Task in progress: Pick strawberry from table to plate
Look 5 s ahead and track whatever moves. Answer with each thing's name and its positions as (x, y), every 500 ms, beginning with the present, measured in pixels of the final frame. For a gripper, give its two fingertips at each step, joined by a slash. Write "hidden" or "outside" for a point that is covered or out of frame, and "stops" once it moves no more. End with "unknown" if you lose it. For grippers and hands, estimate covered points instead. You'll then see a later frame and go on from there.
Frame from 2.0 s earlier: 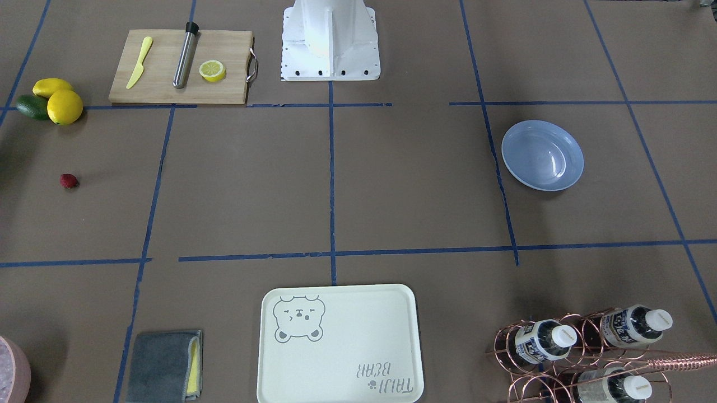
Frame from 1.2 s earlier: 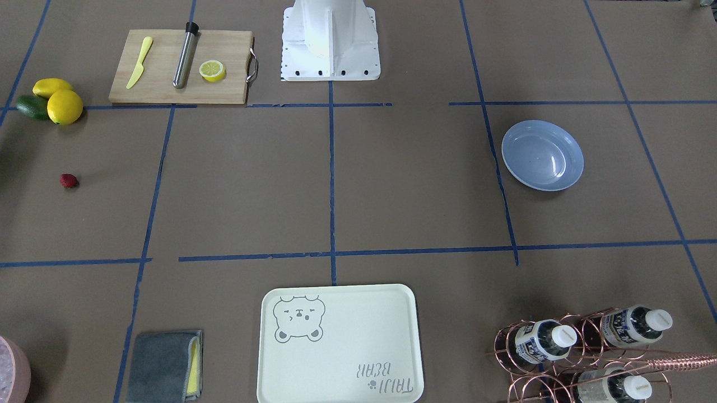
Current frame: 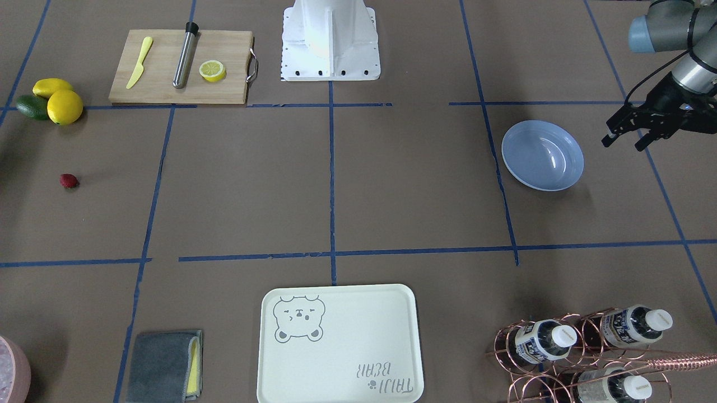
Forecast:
blue plate: (542, 156) (542, 156) (542, 156) (542, 156) (542, 156) (541, 152) (509, 150) (442, 160) (375, 170) (340, 174) (334, 172)
robot's left gripper: (637, 149)/(605, 145) (605, 153)/(576, 151) (591, 154)/(566, 153) (582, 156)/(570, 155) (579, 156)/(571, 155) (574, 151)/(573, 151) (571, 149)/(569, 149) (511, 172)/(509, 172) (402, 161)/(401, 162) (370, 151)/(368, 152) (375, 152)/(367, 154)

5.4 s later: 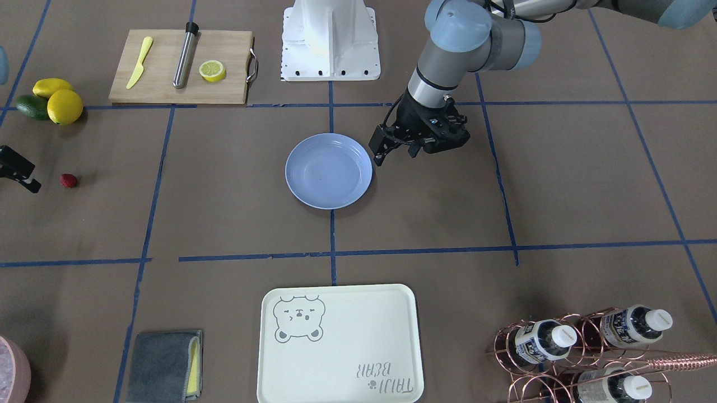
red strawberry: (69, 180) (69, 180) (69, 180) (69, 180) (69, 180) (69, 180) (65, 182) (126, 175) (195, 166) (265, 157) (292, 162)
robot's left gripper: (408, 156)/(379, 162) (448, 167)/(411, 174) (457, 170)/(419, 177) (462, 170)/(425, 177) (463, 170)/(426, 177) (462, 169)/(425, 177) (462, 168)/(425, 176) (491, 177)/(452, 182) (581, 189)/(536, 190) (697, 189)/(645, 185) outside/(695, 179)
robot's right gripper: (30, 191)/outside (75, 181)/(35, 185) (83, 177)/(46, 180) (82, 181)/(55, 183) (80, 184)/(54, 186) (79, 184)/(54, 187) (71, 187)/(56, 189) (88, 187)/(72, 189) (175, 178)/(157, 179) (273, 162)/(257, 163) (323, 167)/(309, 168)

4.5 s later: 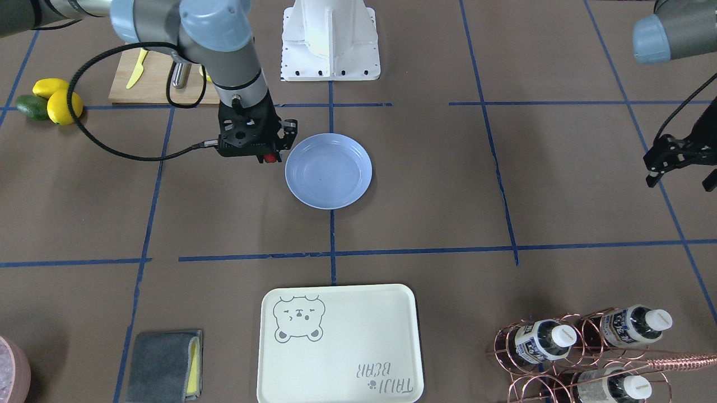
red strawberry: (269, 157) (293, 162) (317, 168) (332, 171) stops
robot's left gripper: (701, 189)/(649, 184) outside/(696, 179) outside/(699, 179) outside/(700, 179) outside/(700, 180) outside/(702, 180) outside/(705, 181) outside/(707, 180) outside outside outside
robot's right gripper: (276, 162)/(260, 163) (324, 167)/(310, 168) (340, 176)/(326, 176) (340, 178)/(326, 179) (338, 179)/(323, 180) (349, 176)/(314, 178) (341, 176)/(298, 178) (226, 159)/(174, 163) (70, 159)/(8, 168) outside outside

